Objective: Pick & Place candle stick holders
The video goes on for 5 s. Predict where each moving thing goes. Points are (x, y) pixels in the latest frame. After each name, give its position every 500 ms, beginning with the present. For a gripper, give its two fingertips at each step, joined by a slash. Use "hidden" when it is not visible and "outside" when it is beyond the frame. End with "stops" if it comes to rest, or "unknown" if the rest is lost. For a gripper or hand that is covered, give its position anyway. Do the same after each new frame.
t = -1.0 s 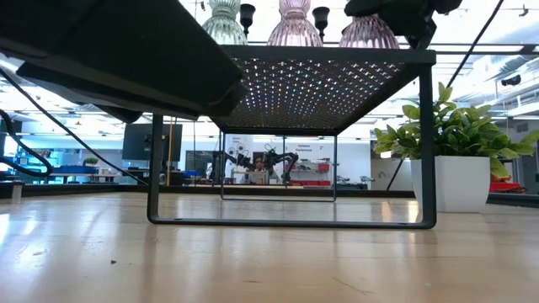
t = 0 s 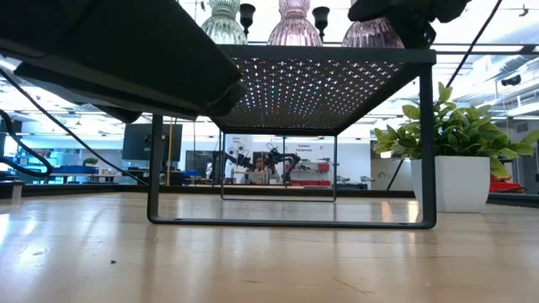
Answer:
robot's left gripper: (235, 99)/(228, 82) (234, 99)/(227, 82) (233, 99)/(226, 82) outside outside (140, 25)/(141, 24) (125, 49)/(124, 47) (115, 72)/(111, 70) (106, 65)/(101, 62) (111, 34)/(105, 31) (126, 69)/(121, 66)
robot's right gripper: (346, 21)/(346, 48) (342, 10)/(343, 46) outside/(346, 14) outside outside/(423, 25) (434, 32)/(431, 51) (429, 30)/(422, 47) (429, 72)/(415, 89) (424, 79)/(413, 96) stops

